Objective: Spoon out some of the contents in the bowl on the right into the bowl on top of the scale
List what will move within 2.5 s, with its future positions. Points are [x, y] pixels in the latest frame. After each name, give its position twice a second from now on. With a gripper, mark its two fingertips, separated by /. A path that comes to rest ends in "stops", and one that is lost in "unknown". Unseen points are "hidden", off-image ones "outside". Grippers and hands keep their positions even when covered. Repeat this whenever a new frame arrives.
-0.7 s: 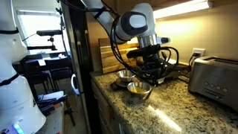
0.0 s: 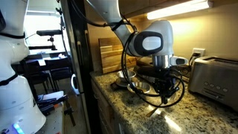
wooden spoon: [159, 106] [158, 108] [156, 105] [155, 107] [154, 111] [154, 112]
gripper: [166, 103]/[164, 103] [166, 106]/[165, 105] [163, 103]/[162, 102] [162, 105]/[162, 105] [163, 109]/[162, 108] [168, 108]/[160, 104]

